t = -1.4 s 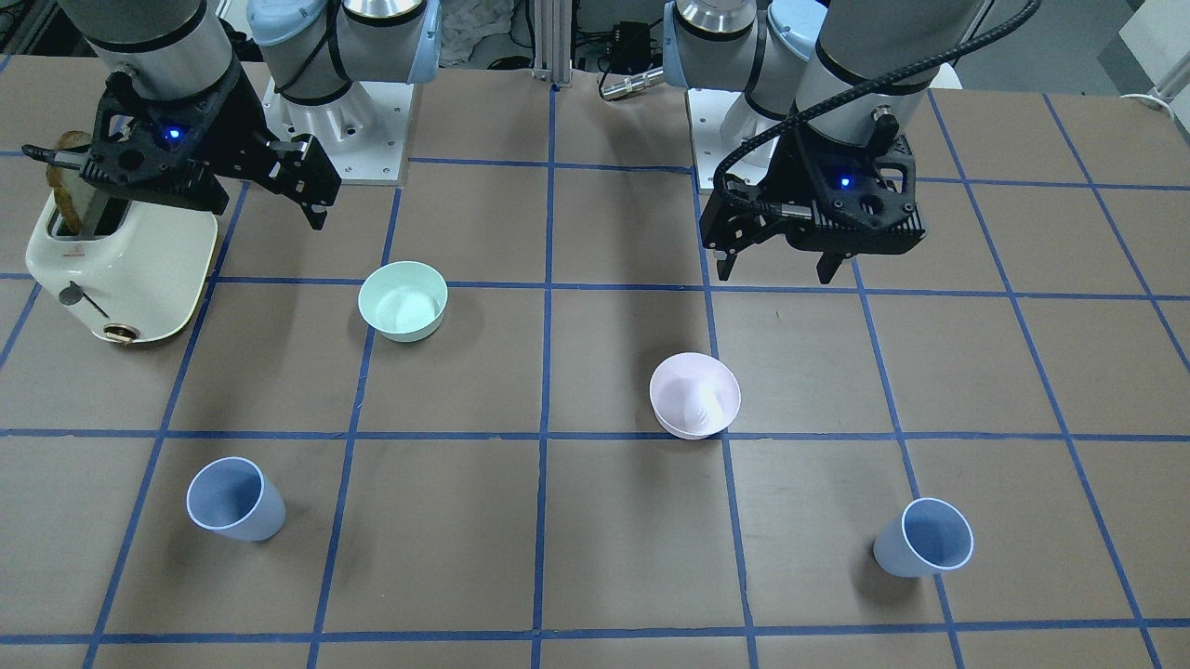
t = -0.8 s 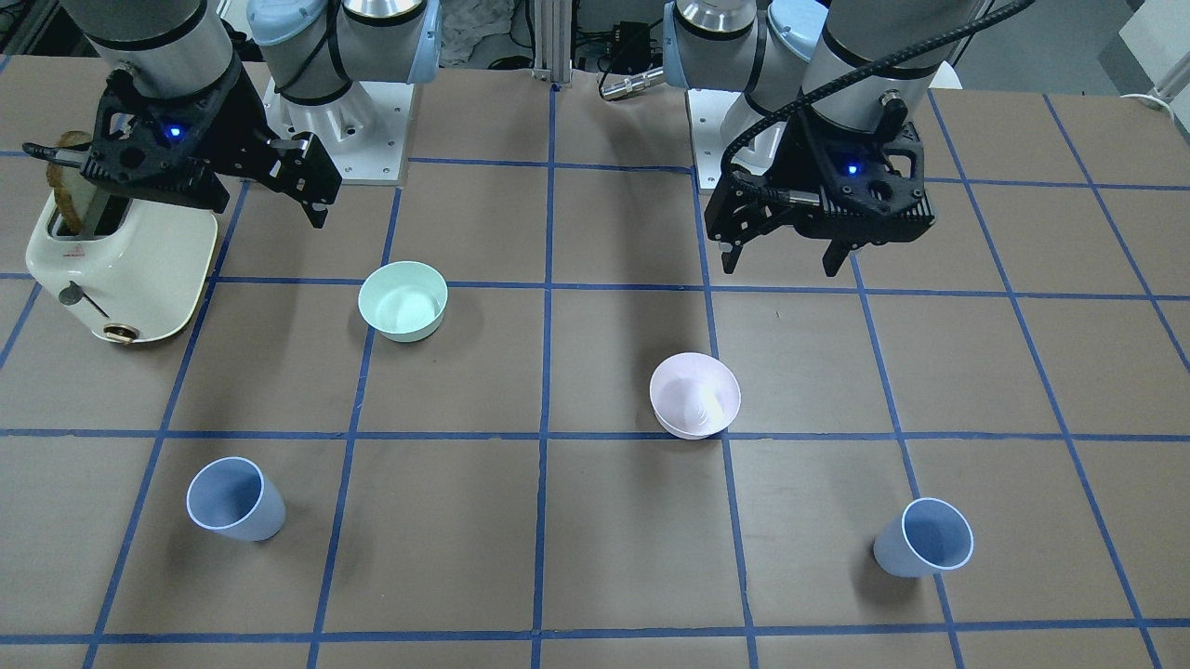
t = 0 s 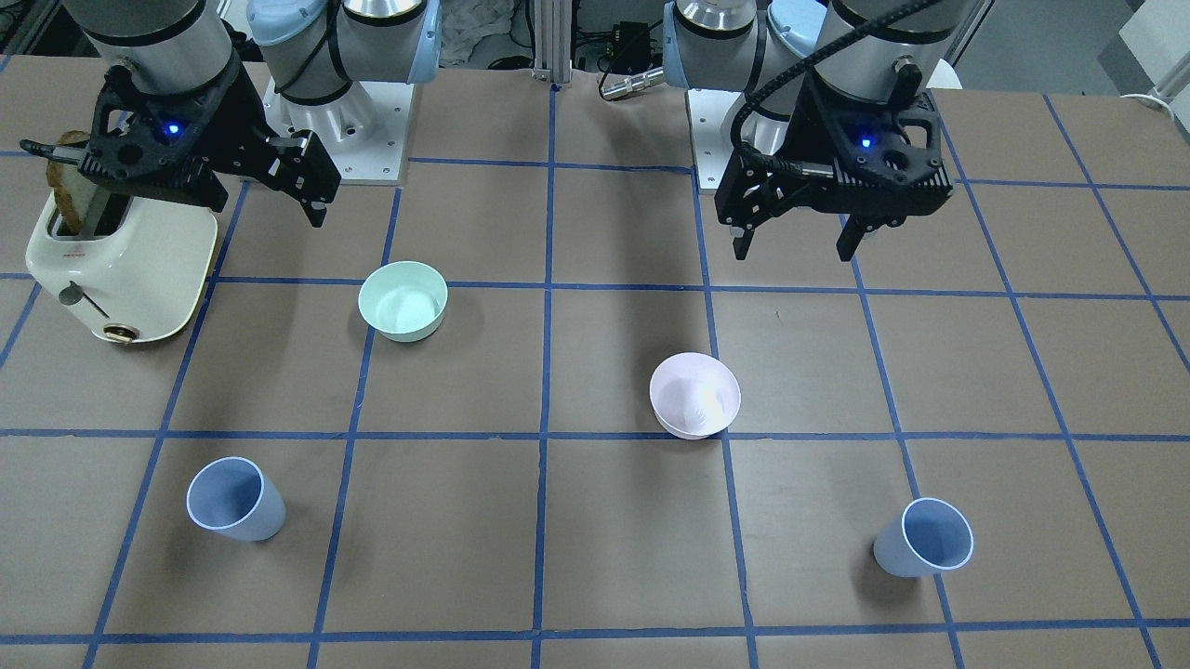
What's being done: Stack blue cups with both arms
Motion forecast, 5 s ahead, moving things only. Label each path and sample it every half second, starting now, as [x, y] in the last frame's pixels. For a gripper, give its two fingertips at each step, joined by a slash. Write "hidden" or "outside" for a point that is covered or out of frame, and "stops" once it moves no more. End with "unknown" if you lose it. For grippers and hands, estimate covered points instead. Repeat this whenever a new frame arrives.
blue cup: [922, 539] [922, 539] [922, 539] [922, 539] [823, 522] [717, 505] [610, 487] [579, 493] [558, 501] [539, 509] [539, 509]
blue cup: [234, 500] [234, 500] [234, 500] [234, 500] [234, 500] [234, 500] [234, 500] [233, 495] [232, 490] [237, 484] [311, 471]
robot's left gripper: [838, 261]/[744, 260] [916, 389]/[831, 400] [928, 495]/[857, 508] [920, 518]/[860, 528] [888, 531]/[884, 532] [808, 519]/[805, 520] [589, 472]/[585, 473] [517, 494]/[514, 494] [528, 493]/[509, 495] [618, 443]/[539, 453] [744, 281]/[651, 282]
robot's right gripper: [318, 222]/[227, 207] [315, 222]/[225, 208] [303, 241]/[213, 226] [231, 321]/[135, 311] [199, 441]/[109, 431] [223, 472]/[140, 464] [242, 469]/[164, 462] [246, 478]/[172, 470] [225, 479]/[206, 477] [205, 479]/[200, 478] [210, 467]/[205, 466]

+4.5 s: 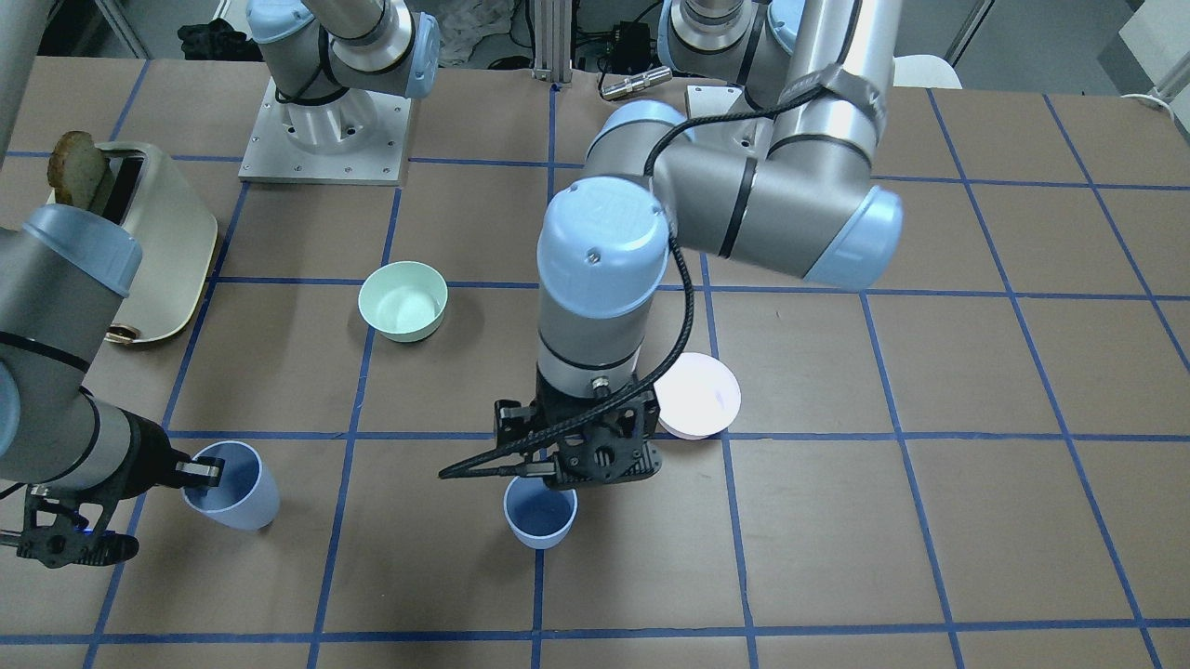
blue cup: [231, 485] [305, 472] [379, 460] [456, 455] [528, 460] [531, 467] [534, 475] [537, 488] stops
robot's left gripper: [606, 453]/[533, 462] [735, 292]/[642, 294] [825, 256]/[737, 254] [846, 271]/[758, 269] stops
robot's right gripper: [207, 479]/[202, 479] [204, 468]/[199, 467] [320, 450]/[316, 448] [447, 430]/[443, 429] [499, 446]/[495, 444] [504, 457]/[499, 455] [507, 462]/[502, 460] [517, 467]/[491, 456] [495, 484]/[416, 454] [352, 416]/[254, 402] [274, 302]/[172, 290]

